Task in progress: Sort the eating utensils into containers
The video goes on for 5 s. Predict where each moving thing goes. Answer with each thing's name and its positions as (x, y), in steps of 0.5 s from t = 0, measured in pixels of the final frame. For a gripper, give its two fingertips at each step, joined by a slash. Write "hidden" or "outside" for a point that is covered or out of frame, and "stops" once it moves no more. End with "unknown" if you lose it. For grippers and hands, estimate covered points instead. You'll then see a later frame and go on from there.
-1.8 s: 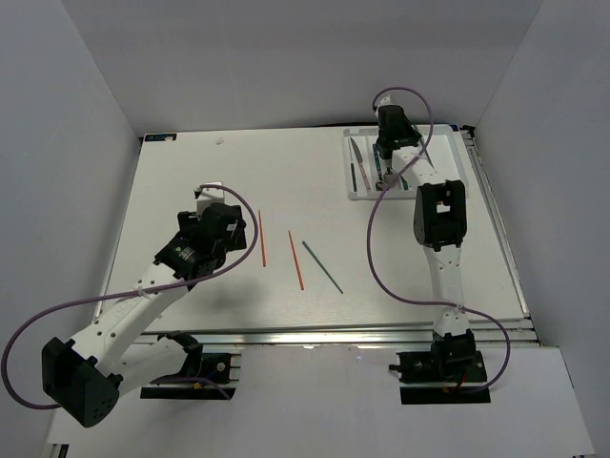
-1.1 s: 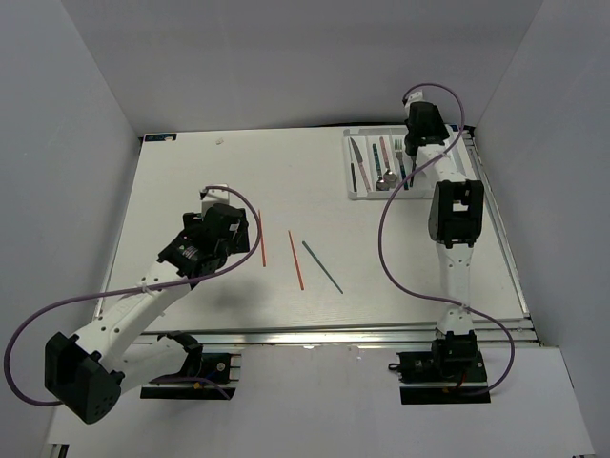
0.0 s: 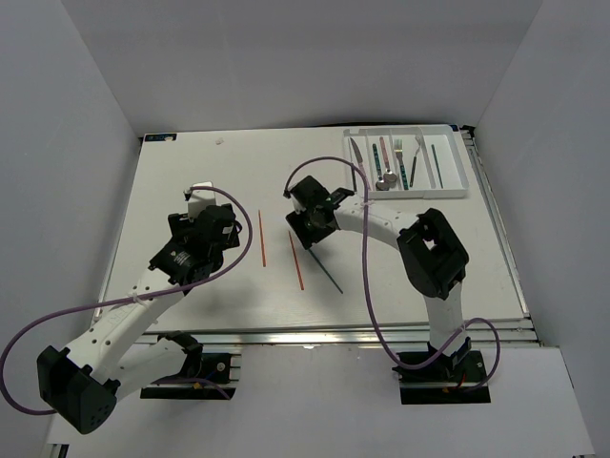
green chopstick: (322, 267) (324, 263) (365, 219) (428, 157) hidden hidden (449, 160) (449, 160) (449, 160) (449, 160) hidden
robot's right gripper: (304, 246)/(317, 238) (309, 246)/(309, 246) (361, 193)/(361, 193) (421, 124)/(421, 124) (425, 129)/(425, 129) (423, 136)/(447, 127) (332, 158)/(360, 153) (302, 256)/(313, 252) (293, 276)/(301, 272) (297, 272)/(297, 272) (396, 161)/(396, 161)

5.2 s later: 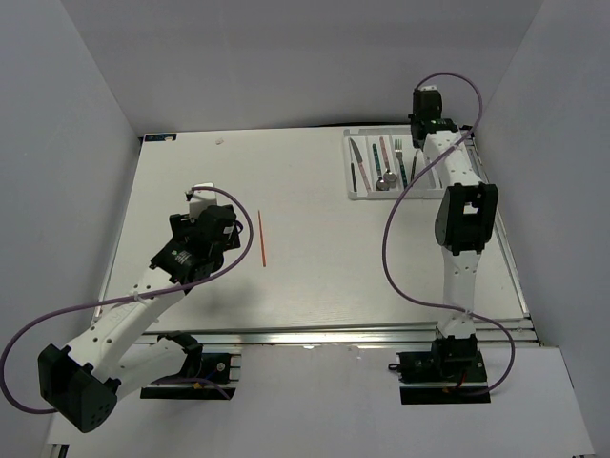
orange chopstick: (262, 239) (262, 239) (262, 239) (262, 239) (262, 240) (266, 247) (289, 240) (301, 231) (340, 189) hidden hidden
robot's left gripper: (191, 237)/(225, 231) (194, 237)/(228, 232) (233, 217)/(265, 212) (253, 225)/(270, 223) (260, 241)/(261, 241) (267, 248)/(267, 248) (291, 241)/(291, 241) (293, 241)/(297, 240) (213, 211)/(248, 203) (208, 245)/(242, 245) (217, 248)/(250, 250)
robot's right gripper: (428, 142)/(428, 142) (437, 161)/(444, 159) (415, 144)/(443, 147) (354, 232)/(378, 231) (354, 232)/(378, 230) (322, 273)/(338, 270) (290, 268)/(303, 266) (290, 258)/(290, 258) (357, 197)/(357, 197) (428, 173)/(428, 173) (440, 169)/(440, 169)

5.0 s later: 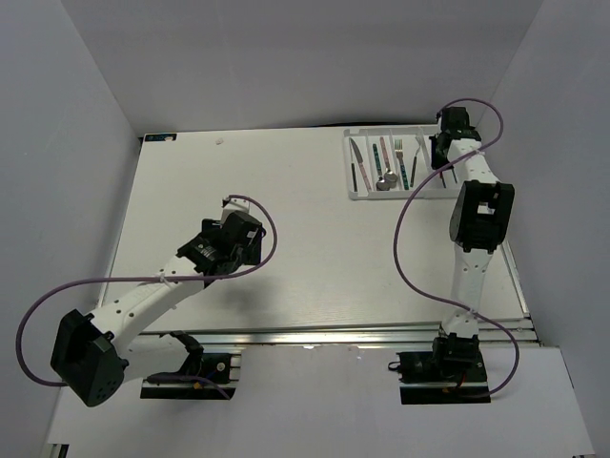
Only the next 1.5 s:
robot's left gripper: (217, 248)/(250, 251) (215, 249)/(248, 252) (161, 239)/(195, 225) (145, 239)/(178, 219)
robot's right gripper: (441, 169)/(441, 169) (436, 174)/(458, 173) (426, 173)/(458, 176) (405, 218)/(436, 216)

